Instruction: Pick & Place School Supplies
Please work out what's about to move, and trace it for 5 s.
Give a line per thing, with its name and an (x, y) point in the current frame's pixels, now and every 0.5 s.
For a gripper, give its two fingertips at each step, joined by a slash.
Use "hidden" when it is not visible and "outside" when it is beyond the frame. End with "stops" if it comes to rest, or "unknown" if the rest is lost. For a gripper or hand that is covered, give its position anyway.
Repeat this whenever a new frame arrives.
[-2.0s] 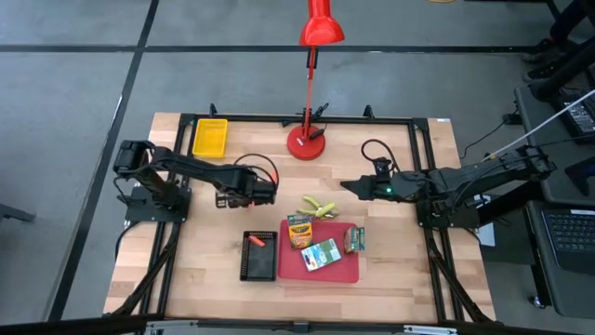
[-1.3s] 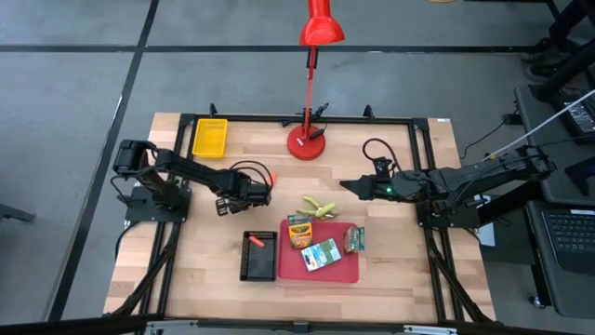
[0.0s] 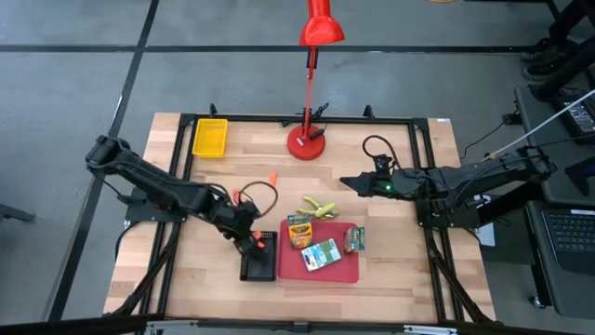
orange eraser: (256, 238) (250, 250) (253, 265) stops
orange eraser: (235, 195) (235, 195) hidden hidden (235, 195) (236, 194) (251, 207) (271, 224) (259, 247) (263, 249) (266, 251)
robot's left gripper: (249, 241)/(251, 243) (252, 236)/(260, 242) (228, 208)/(239, 204) (233, 200)/(242, 198) (232, 191)/(240, 190) (234, 192)/(238, 191) (263, 198)/(267, 199) (270, 221)/(273, 223) (261, 238)/(265, 243) (266, 195)/(275, 198) (265, 181)/(275, 184)

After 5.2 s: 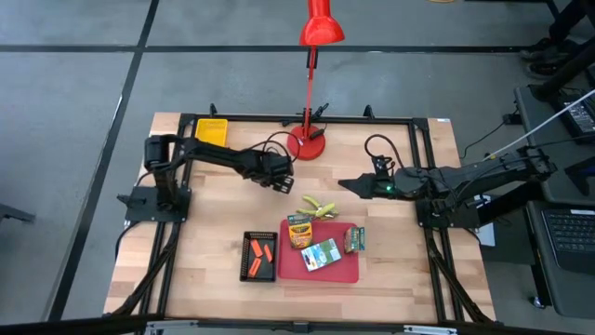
orange eraser: hidden hidden hidden hidden (265, 222) (266, 241) hidden (258, 242) stops
robot's left gripper: (268, 180)/(278, 184) (272, 179)/(277, 181) (274, 188)/(275, 189) (261, 204)/(262, 205) (264, 226)/(264, 227) (263, 245)/(264, 246) (261, 239)/(266, 250) (263, 213)/(270, 225) (264, 187)/(271, 196) stops
robot's right gripper: (338, 182)/(339, 182) (338, 182)/(339, 182) (338, 182)/(339, 182) (338, 181)/(339, 181) (337, 182)/(338, 182) (337, 182)/(338, 182) (337, 187)/(338, 187) (336, 194)/(337, 194) (329, 205)/(335, 204) (327, 206)/(336, 206) (325, 203)/(333, 202)

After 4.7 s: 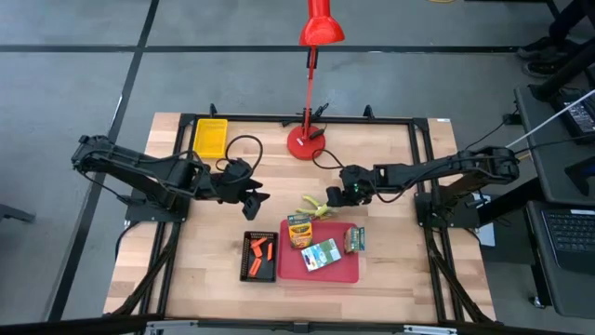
green-handled pliers: (322, 211) (321, 211) (314, 205) (299, 189) (274, 158) (235, 151) (227, 128) (234, 142) (234, 148) stops
green-handled pliers: (316, 208) (315, 208) (308, 204) (294, 191) (279, 171) stops
robot's left gripper: (263, 186)/(270, 195) (263, 185)/(270, 195) (263, 186)/(270, 195) (263, 186)/(269, 195) (234, 160)/(243, 165) (221, 146)/(228, 149) (220, 144)/(227, 147) (218, 143)/(225, 149) (226, 143)/(237, 155) (226, 142)/(237, 153) (230, 145)/(233, 147)
robot's right gripper: (327, 204)/(335, 204) (321, 207)/(329, 207) (316, 208)/(320, 208) (303, 188)/(304, 187) (278, 154)/(279, 154) (235, 142)/(236, 142) (234, 122)/(235, 122) (238, 139)/(239, 139) (239, 141)/(240, 141) (235, 147)/(236, 146) (235, 144)/(236, 143)

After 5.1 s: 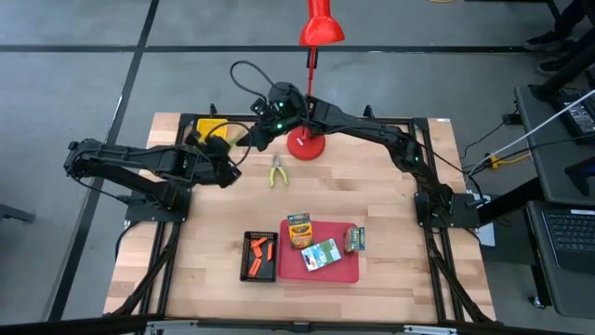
green-handled pliers: (230, 148) (211, 121) (210, 127) (208, 132) stops
robot's left gripper: (228, 144)/(230, 146) (204, 141)/(207, 142) (218, 129)/(220, 129) (211, 132)/(218, 133) (223, 127)/(232, 130) (231, 148)/(238, 151) (237, 155)/(243, 158) (242, 156)/(247, 159) (243, 157)/(249, 160) (245, 158)/(250, 162) (243, 180)/(247, 184)
robot's right gripper: (236, 142)/(238, 141) (255, 128)/(263, 121) (289, 141)/(295, 131) (311, 137)/(318, 126) (295, 168)/(302, 159) (287, 169)/(295, 163) (288, 174)/(296, 168) (283, 177)/(292, 172) (282, 180)/(290, 175) (286, 180)/(288, 179) (282, 167)/(283, 166)

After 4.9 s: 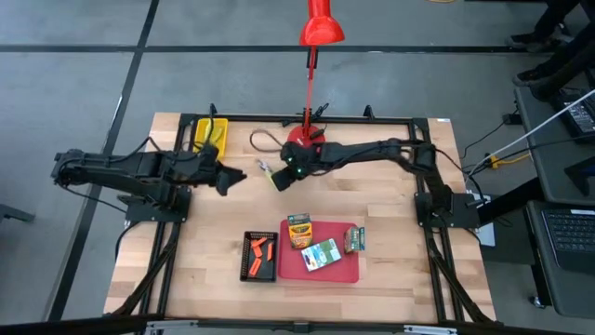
green-handled pliers: (269, 173) (262, 145) (258, 154) (257, 157) (256, 154) (242, 151) (219, 139) stops
robot's left gripper: (243, 172)/(247, 176) (258, 174)/(256, 178) (263, 165)/(261, 168) (267, 164)/(265, 167) (266, 164)/(266, 164) (263, 165)/(263, 166) (219, 147)/(221, 147) (214, 138)/(216, 138) (220, 142)/(222, 142) (215, 134)/(225, 134) (235, 118)/(237, 127)
robot's right gripper: (284, 175)/(285, 174) (274, 152)/(275, 151) (269, 158)/(270, 157) (268, 163)/(268, 162) (266, 161)/(267, 160) (267, 142)/(273, 137) (286, 148)/(293, 142) (285, 162)/(291, 155) (309, 159)/(316, 152) (331, 157)/(338, 150) (376, 145)/(384, 140)

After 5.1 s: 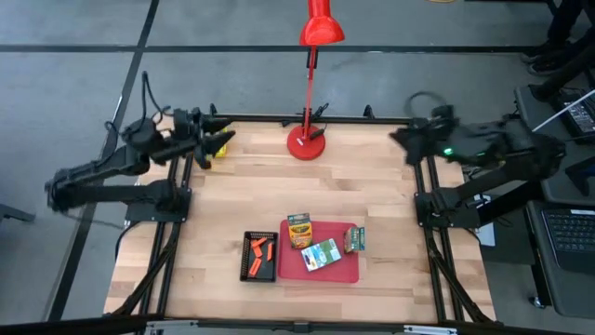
robot's left gripper: (234, 120)/(236, 131) (222, 152)/(223, 166) (228, 168)/(230, 181) (232, 162)/(236, 174) stops
robot's right gripper: (388, 136)/(396, 132) (411, 111)/(415, 109) (404, 115)/(408, 108) (394, 135)/(399, 125) (396, 151)/(400, 142) (388, 191)/(386, 180) (383, 202)/(380, 192) (377, 209)/(373, 198) stops

